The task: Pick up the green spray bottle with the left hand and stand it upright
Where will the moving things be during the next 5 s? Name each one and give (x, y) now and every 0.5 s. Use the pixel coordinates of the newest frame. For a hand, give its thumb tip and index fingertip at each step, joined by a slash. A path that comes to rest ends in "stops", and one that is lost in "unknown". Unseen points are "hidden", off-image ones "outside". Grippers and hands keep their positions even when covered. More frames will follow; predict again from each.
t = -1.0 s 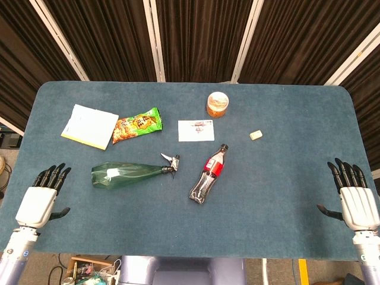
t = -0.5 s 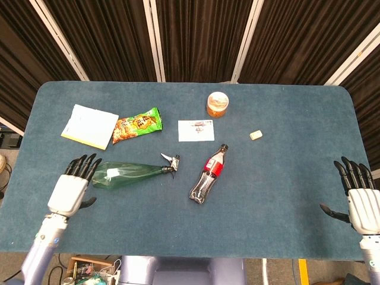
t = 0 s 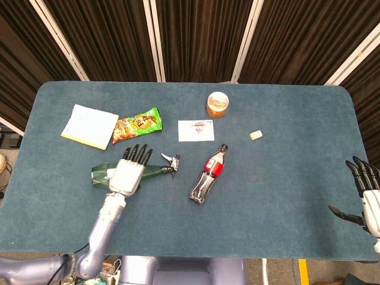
green spray bottle: (131, 173) (129, 173) (137, 167) (143, 161) (143, 155) (142, 157) (148, 158) (155, 159) (161, 161) (170, 156) (167, 158)
left robot hand: (140, 186)/(152, 149) (142, 180)/(149, 150) (149, 176)/(154, 151) (156, 169)/(155, 149) (153, 162)/(144, 141) (145, 165)/(137, 147) (152, 165)/(145, 148) (159, 167)/(153, 149) (164, 169)/(161, 151) (172, 170)/(166, 141) (173, 172)/(166, 145)
right robot hand: (329, 206)/(346, 161) (332, 204)/(350, 159) (330, 205)/(346, 159) (327, 207)/(342, 161) (323, 210)/(335, 164) (321, 210)/(332, 164) stops

